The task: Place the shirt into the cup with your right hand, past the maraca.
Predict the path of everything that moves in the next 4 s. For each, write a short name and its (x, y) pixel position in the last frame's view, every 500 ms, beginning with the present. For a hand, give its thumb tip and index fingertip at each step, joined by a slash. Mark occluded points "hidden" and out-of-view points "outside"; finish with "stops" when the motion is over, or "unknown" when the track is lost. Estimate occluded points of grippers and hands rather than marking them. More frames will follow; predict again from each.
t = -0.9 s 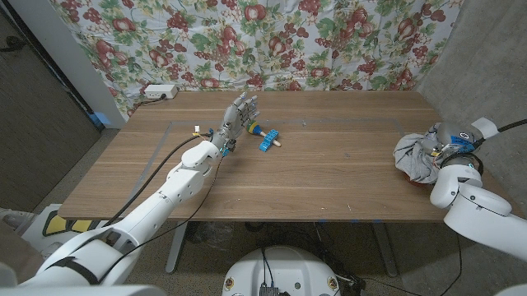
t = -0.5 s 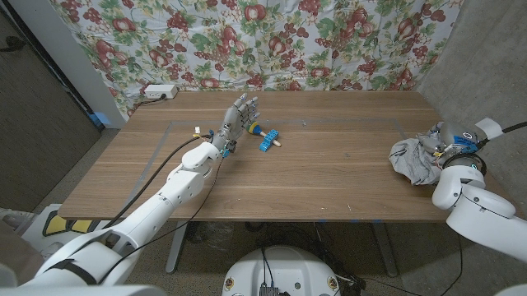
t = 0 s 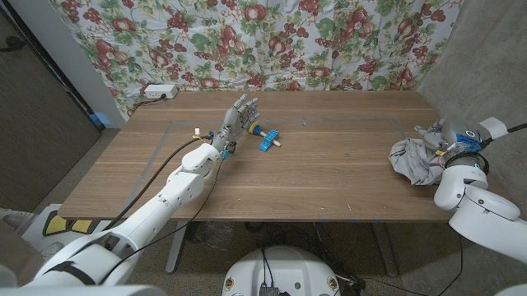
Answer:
left robot hand: (245, 95)/(256, 99) (244, 95)/(255, 99) (243, 95)/(255, 99) (240, 96)/(252, 100) (237, 96)/(250, 100) (234, 97)/(247, 100) (232, 97)/(245, 101) stops
right robot hand: (415, 127)/(427, 132) (415, 124)/(429, 128) (416, 120)/(431, 123) (415, 114)/(429, 117) (414, 108)/(427, 110) (413, 102)/(424, 104) (414, 96)/(420, 99) (416, 91)/(416, 95) (419, 87)/(412, 91)

